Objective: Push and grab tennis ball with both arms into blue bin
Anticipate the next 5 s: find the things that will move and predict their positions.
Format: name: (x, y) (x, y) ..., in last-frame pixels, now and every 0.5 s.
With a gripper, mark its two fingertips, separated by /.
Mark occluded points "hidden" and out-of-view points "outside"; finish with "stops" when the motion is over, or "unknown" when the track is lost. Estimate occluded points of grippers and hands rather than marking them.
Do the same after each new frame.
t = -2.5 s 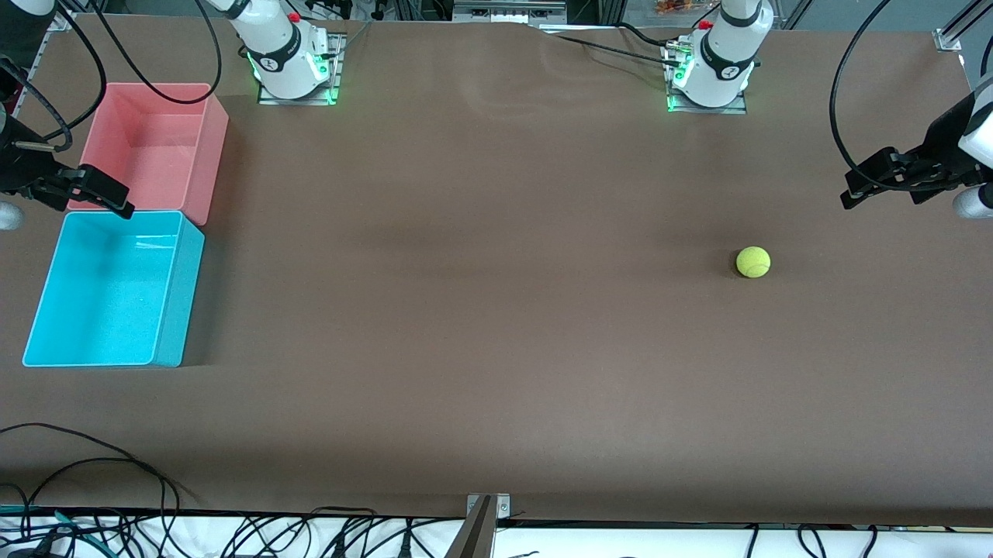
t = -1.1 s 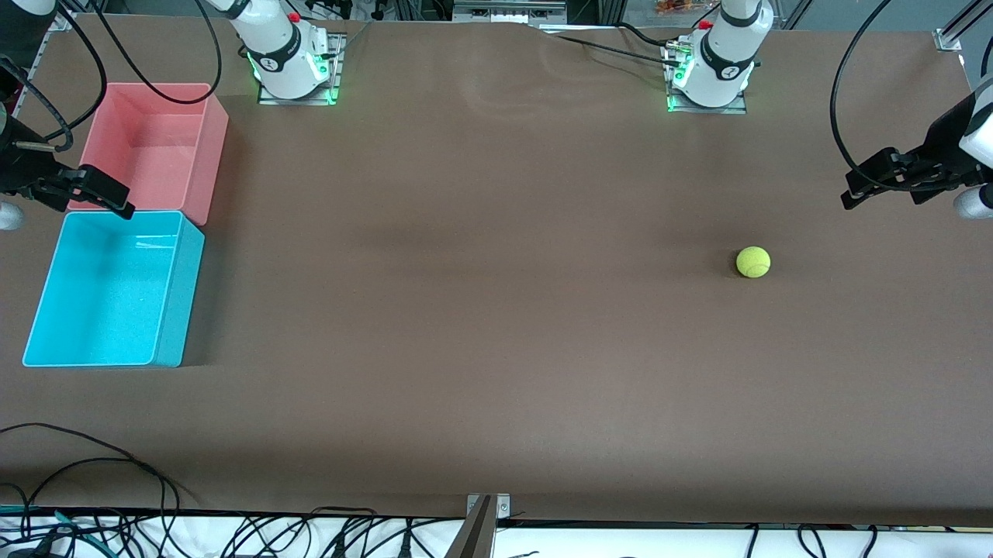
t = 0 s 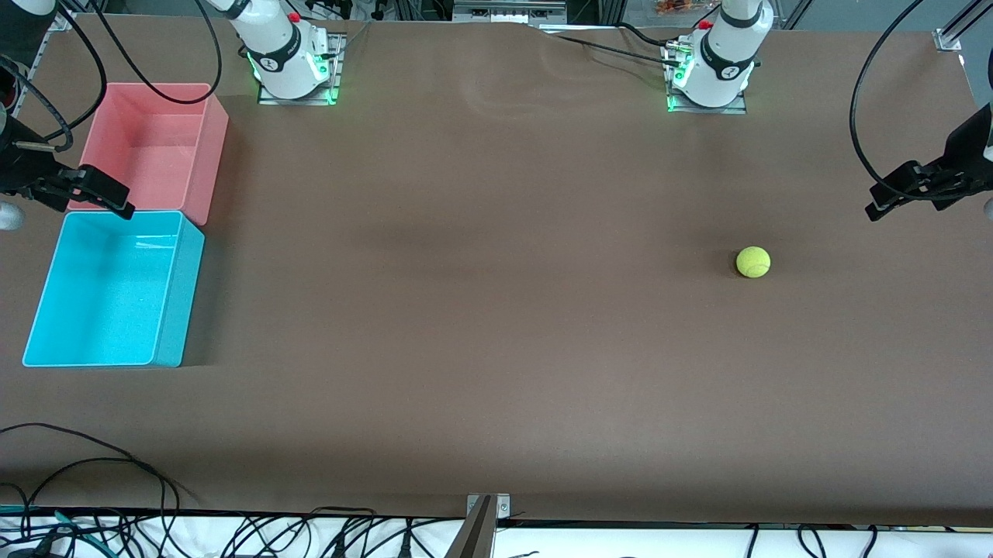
robot's left gripper: (871, 214)/(932, 204) (870, 211)/(929, 201) (855, 224)/(911, 214) (853, 240)/(906, 229) (848, 254)/(897, 241) (844, 260)/(894, 253) (833, 264)/(881, 265) (836, 259)/(849, 265) (834, 263)/(836, 265) (826, 268)/(826, 268) (822, 267)/(822, 268)

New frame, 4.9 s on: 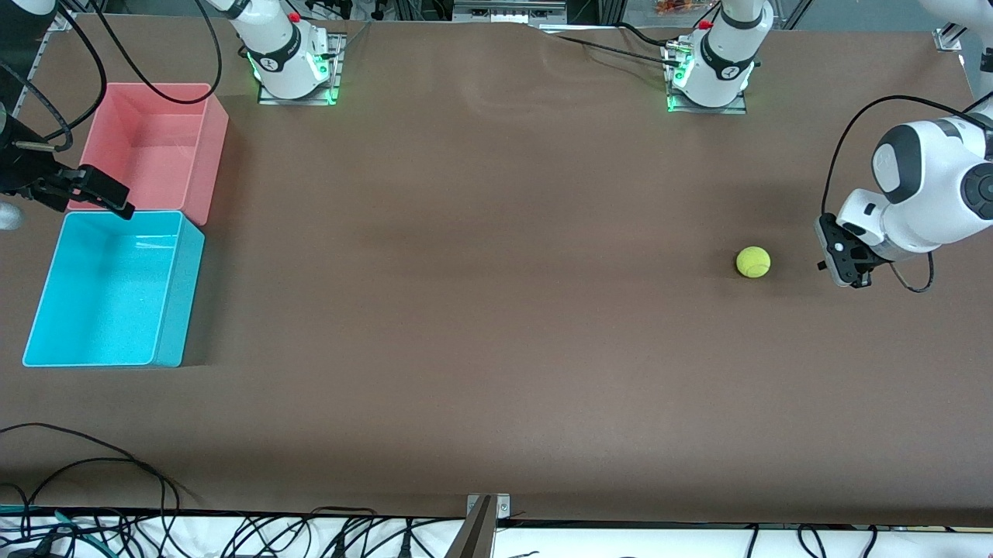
yellow tennis ball: (752, 262) (752, 262) (752, 262) (752, 262) (752, 262) (752, 262) (752, 262) (751, 262) (673, 252) (597, 242) (536, 235)
robot's left gripper: (824, 267)/(824, 267) (811, 265)/(811, 265) (797, 260)/(797, 260) (790, 268)/(790, 268) (786, 269)/(786, 269) (784, 268)/(784, 269) (779, 269)/(779, 269) (768, 269)/(768, 269) (702, 271)/(703, 271) stops

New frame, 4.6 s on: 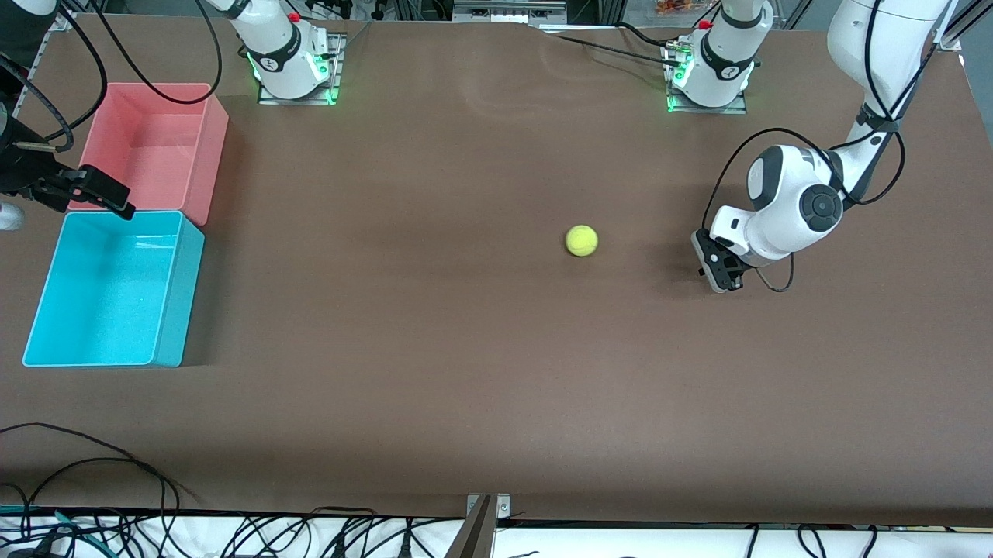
yellow tennis ball: (580, 240) (524, 233) (474, 225) (442, 218) (422, 214) (413, 211) (413, 211) (412, 213) (411, 215) (377, 223) (315, 233)
robot's left gripper: (704, 272)/(704, 273) (704, 272)/(704, 273) (706, 271)/(706, 271) (743, 255)/(745, 258) (773, 230)/(788, 254) (796, 233)/(831, 270) (824, 238)/(867, 274) (848, 225)/(901, 259) (855, 190)/(918, 213) (858, 155)/(924, 167) (858, 122)/(925, 122)
robot's right gripper: (68, 207)/(128, 214) (88, 205)/(148, 208) (179, 199)/(234, 194) (268, 193)/(314, 187) (343, 200)/(385, 195) (375, 208)/(414, 201) (387, 212)/(424, 204) (395, 215)/(431, 207) (403, 218)/(427, 213) (380, 223)/(406, 217) (305, 239)/(334, 231)

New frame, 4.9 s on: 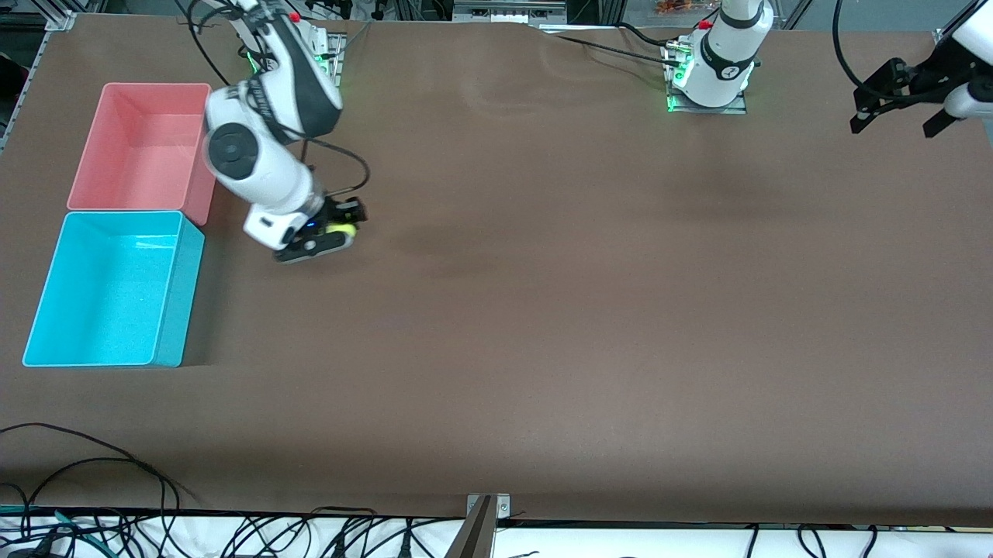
yellow tennis ball: (340, 231) (228, 238) (137, 219) (126, 219) (141, 232) (153, 240) (159, 242) stops
robot's left gripper: (855, 129)/(922, 133) (864, 109)/(932, 103) (832, 142)/(895, 133) (835, 158)/(895, 148) (837, 155)/(900, 154) (838, 160)/(901, 163) stops
robot's right gripper: (327, 234)/(356, 226) (209, 242)/(241, 235) (120, 219)/(152, 211) (121, 224)/(144, 214) (149, 238)/(168, 227) (148, 246)/(170, 232) (141, 248)/(166, 231) (111, 261)/(141, 245) (72, 246)/(123, 235) (54, 235)/(112, 229) (23, 223)/(84, 222)

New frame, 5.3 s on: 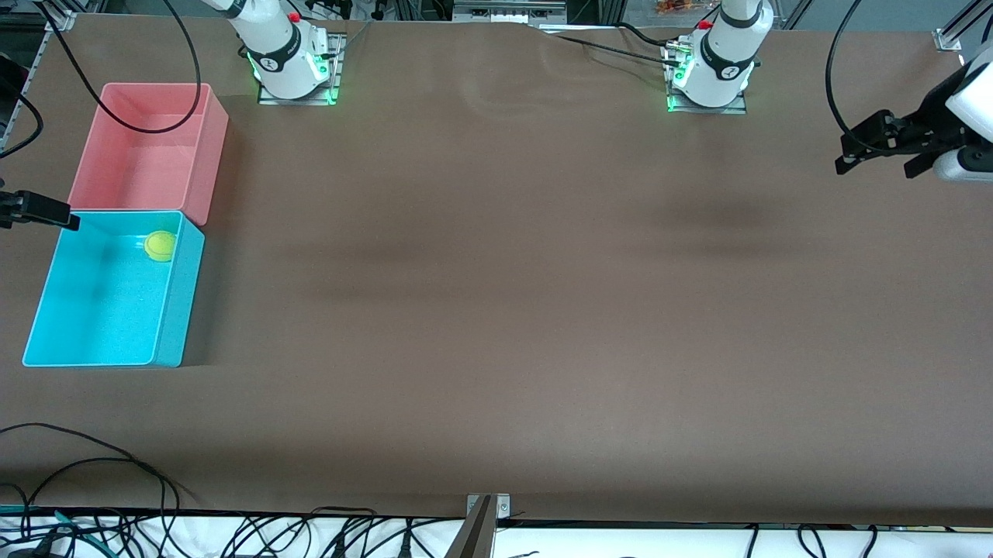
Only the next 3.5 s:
robot's left gripper: (841, 168)/(904, 171) (863, 176)/(928, 177) (868, 176)/(932, 176) (866, 174)/(931, 176) (860, 174)/(925, 176) (860, 174)/(925, 176) (852, 173)/(917, 176) (850, 172)/(915, 176)
robot's right gripper: (13, 221)/(75, 224) (19, 214)/(76, 217) (39, 200)/(97, 204) (50, 193)/(112, 195) (41, 189)/(105, 191) stops

